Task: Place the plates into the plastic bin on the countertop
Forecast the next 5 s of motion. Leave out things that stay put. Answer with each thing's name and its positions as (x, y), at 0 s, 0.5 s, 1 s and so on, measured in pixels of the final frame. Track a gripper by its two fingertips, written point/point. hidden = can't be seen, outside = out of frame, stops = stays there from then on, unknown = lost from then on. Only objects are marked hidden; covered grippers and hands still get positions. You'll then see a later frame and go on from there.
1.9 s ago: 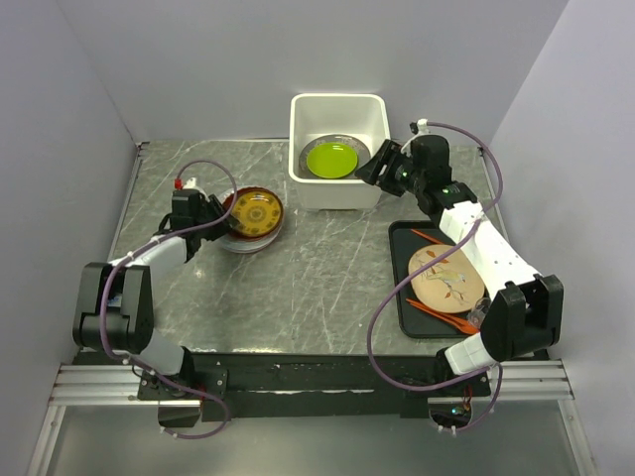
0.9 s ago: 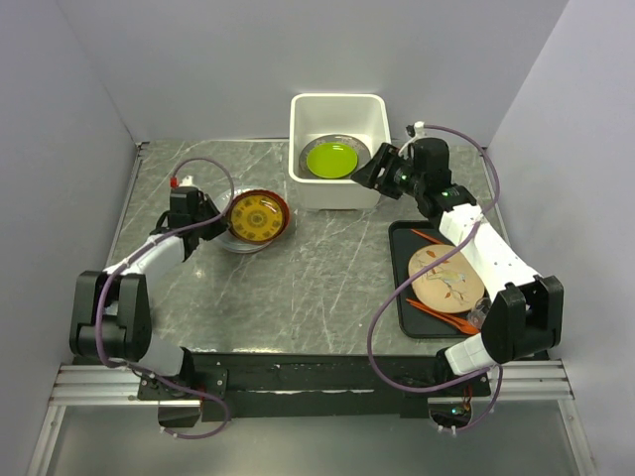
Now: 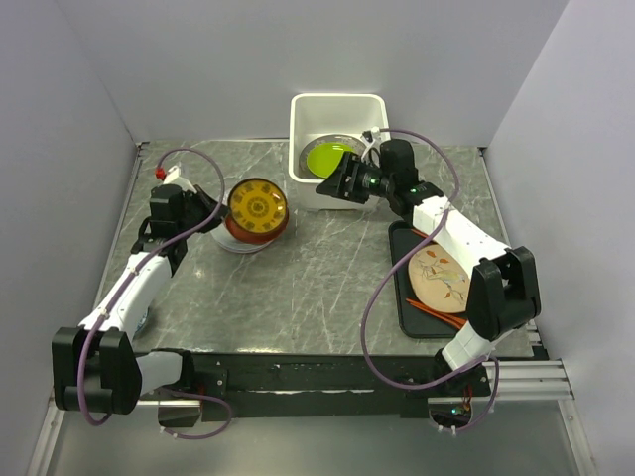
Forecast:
yellow patterned plate: (258, 206) (278, 205) (284, 206) (284, 207) (284, 206) (293, 207) (299, 194) (306, 173) (315, 156) (320, 137) (326, 134)
robot's left gripper: (229, 208)/(229, 208) (248, 204)/(248, 204) (254, 206)/(254, 206) (253, 205)/(254, 205) (243, 211)/(260, 203) (241, 210)/(259, 202) (225, 212)/(247, 202) (223, 216)/(245, 205) stops
robot's right gripper: (317, 190)/(331, 194) (313, 190)/(326, 194) (301, 202)/(314, 204) (300, 210)/(300, 210) (299, 210)/(300, 210) (309, 214)/(310, 214) (314, 195)/(315, 195) (324, 176)/(325, 176) (329, 164)/(330, 164) (334, 143)/(335, 144) (340, 141)/(341, 141)

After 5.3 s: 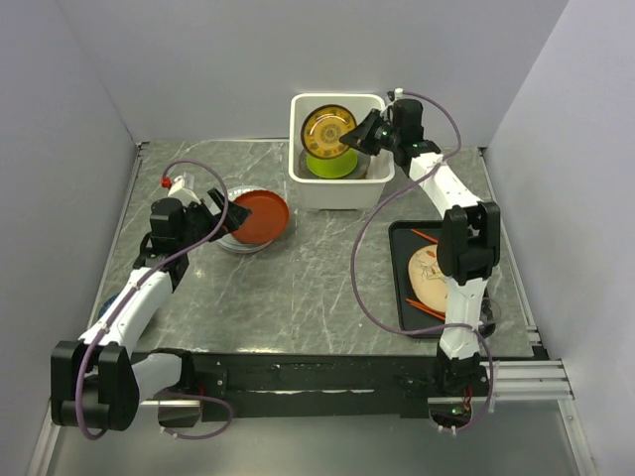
yellow patterned plate: (329, 132) (330, 142) (332, 149) (335, 157) (336, 159) (331, 159) stops
robot's left gripper: (227, 221)/(250, 210) (230, 222)/(252, 212) (227, 220)/(250, 210) (226, 222)/(249, 212) (226, 222)/(249, 212) (226, 222)/(249, 211) (221, 233)/(244, 219) (226, 240)/(242, 228) (228, 236)/(242, 226) (223, 226)/(239, 216) (226, 230)/(239, 221)
robot's right gripper: (342, 140)/(342, 141) (343, 149)/(343, 149) (344, 152)/(344, 153) (345, 162)/(346, 163) (343, 161)/(353, 167) (351, 148)/(369, 158) (351, 137)/(370, 146) (331, 173)/(349, 181) stops

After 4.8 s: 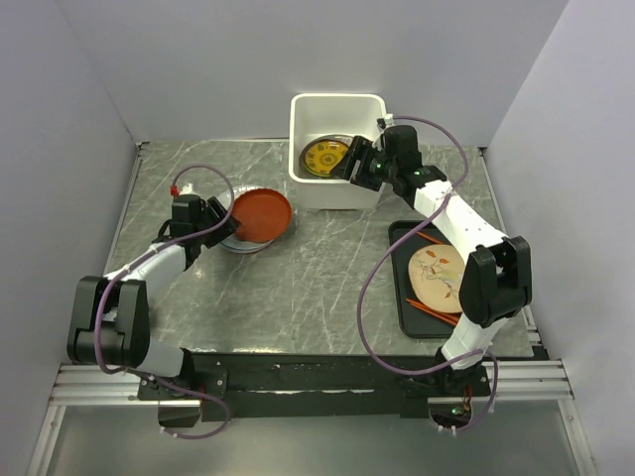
red scalloped plate: (260, 215) (260, 215) (263, 215) (261, 205) (263, 204) (277, 209) (287, 211) (286, 211) (289, 209) (301, 201) (317, 158)
robot's left gripper: (225, 232)/(239, 223) (233, 228)/(240, 223) (236, 226)/(236, 226) (233, 217)/(233, 216) (233, 213)/(233, 212) (250, 217)/(250, 217) (259, 216)/(259, 215) (249, 217)/(265, 210) (235, 218)/(261, 207) (235, 211)/(261, 201) (235, 217)/(261, 206)
robot's right gripper: (332, 173)/(351, 180) (332, 176)/(351, 183) (333, 178)/(352, 186) (332, 180)/(351, 187) (315, 187)/(333, 192) (301, 195)/(319, 199) (304, 205)/(320, 210) (310, 207)/(310, 207) (305, 208)/(306, 209) (326, 196)/(327, 196) (339, 161)/(340, 162)

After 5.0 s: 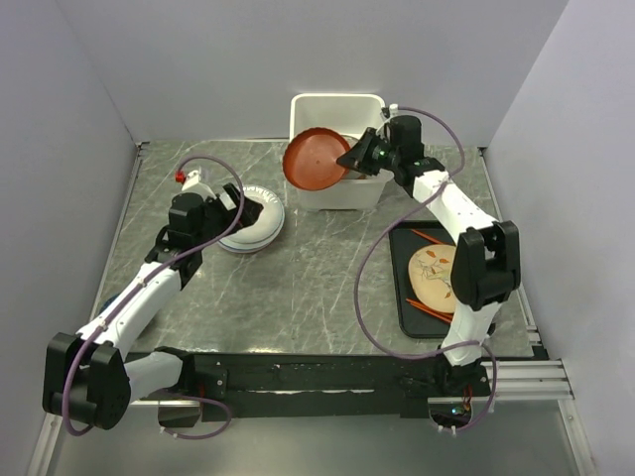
red scalloped plate: (316, 159) (318, 133) (328, 130) (334, 133) (337, 144) (336, 151) (334, 155) stops
robot's left gripper: (235, 216)/(261, 205) (237, 223)/(263, 213) (240, 224)/(265, 213) (243, 227)/(267, 217) (240, 230)/(265, 219) (241, 232)/(265, 221) (241, 232)/(265, 221) (236, 233)/(261, 221) (227, 240)/(252, 225) (217, 237)/(241, 220) (217, 232)/(240, 215)
robot's right gripper: (339, 161)/(340, 162) (341, 137)/(342, 138) (352, 134)/(353, 135) (356, 137)/(357, 138) (357, 152)/(358, 153) (355, 157)/(362, 162) (358, 145)/(378, 158) (358, 135)/(379, 148) (335, 178)/(354, 185) (332, 202)/(351, 208) (332, 206)/(351, 212)

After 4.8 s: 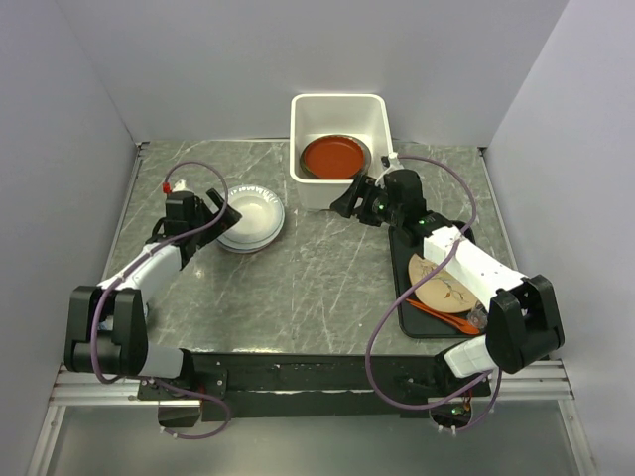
robot's left gripper: (216, 232)/(240, 215) (219, 229)/(240, 213) (222, 222)/(238, 210) (224, 217)/(236, 209) (225, 224)/(236, 216) (232, 230)/(239, 224) (237, 233)/(237, 233) (236, 235)/(236, 235) (222, 235)/(239, 221) (214, 231)/(231, 216) (218, 224)/(234, 209)
robot's right gripper: (332, 205)/(351, 211) (332, 211)/(351, 216) (332, 215)/(350, 221) (312, 229)/(329, 234) (295, 226)/(310, 231) (283, 212)/(294, 217) (282, 211)/(292, 216) (281, 213)/(291, 217) (272, 213)/(283, 217) stops

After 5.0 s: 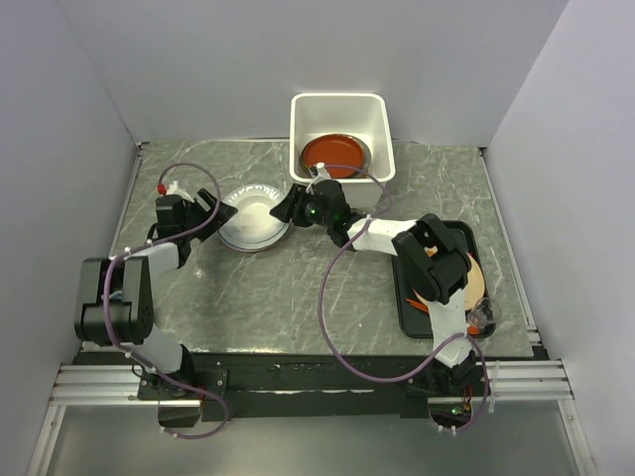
white fluted plate: (254, 214) (258, 215) (265, 215) (264, 216) (264, 216) (263, 216) (264, 216) (265, 215) (260, 217) (262, 221) (268, 225)
robot's left gripper: (219, 224)/(235, 209) (226, 217)/(238, 207) (239, 226)/(241, 224) (240, 228)/(240, 228) (235, 222)/(235, 222) (234, 226)/(234, 226) (233, 225)/(233, 225) (232, 221)/(232, 221) (232, 221)/(232, 221) (230, 225)/(230, 225) (231, 236)/(239, 229)
robot's right gripper: (271, 214)/(282, 216) (270, 214)/(281, 216) (270, 214)/(281, 216) (269, 218)/(282, 220) (277, 234)/(292, 237) (274, 236)/(288, 242) (286, 226)/(299, 233) (292, 226)/(304, 233) (293, 225)/(294, 226) (292, 225)/(292, 225) (300, 231)/(300, 231)

